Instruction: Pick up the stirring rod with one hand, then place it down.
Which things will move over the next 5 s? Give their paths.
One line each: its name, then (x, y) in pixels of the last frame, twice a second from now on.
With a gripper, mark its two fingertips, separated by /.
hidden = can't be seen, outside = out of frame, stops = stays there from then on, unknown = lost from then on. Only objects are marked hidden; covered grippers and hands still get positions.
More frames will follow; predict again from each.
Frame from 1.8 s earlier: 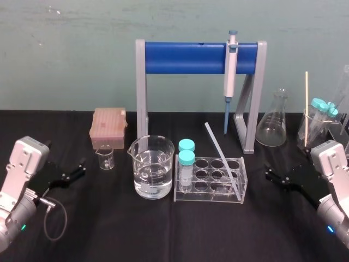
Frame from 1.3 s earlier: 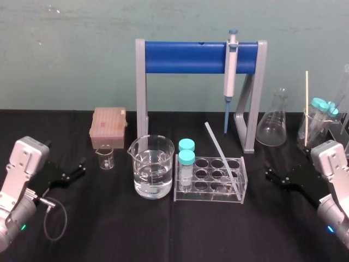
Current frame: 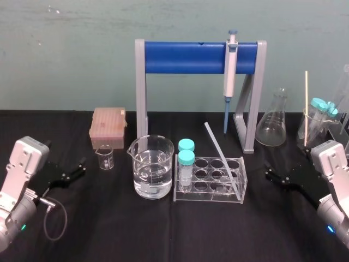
white stirring rod: (223, 161) (223, 161) (223, 161) (223, 161) (223, 161) (223, 161) (223, 161) (223, 161) (224, 161) (225, 160) (228, 136)
robot's right gripper: (265, 164)/(295, 148) (265, 163)/(295, 148) (256, 130)/(288, 111) (218, 123)/(244, 101) (197, 135)/(220, 118) (200, 148)/(223, 134) (203, 148)/(225, 134) (204, 146)/(223, 135) (210, 143)/(218, 139) (215, 142)/(216, 141) (219, 122)/(221, 120)

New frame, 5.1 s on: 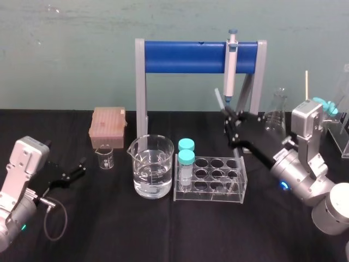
white stirring rod: (229, 130) (243, 104) (245, 112) stops
robot's right gripper: (221, 111)/(223, 109) (240, 87)/(243, 86) (243, 96)/(245, 95) stops

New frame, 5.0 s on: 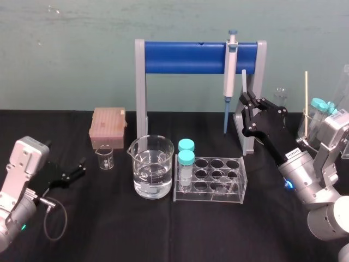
white stirring rod: (244, 113) (234, 118) (228, 127) (225, 133) (222, 143) (221, 153) (221, 156) (221, 157) (223, 161) stops
robot's right gripper: (242, 95)/(245, 94) (231, 101)/(233, 100) (224, 110)/(226, 108) (221, 114)/(223, 113) (215, 127)/(217, 125) (210, 138)/(212, 136) (209, 139)/(211, 138) (207, 140)/(212, 136) (200, 143)/(216, 131) (194, 130)/(218, 112) (223, 98)/(253, 86)

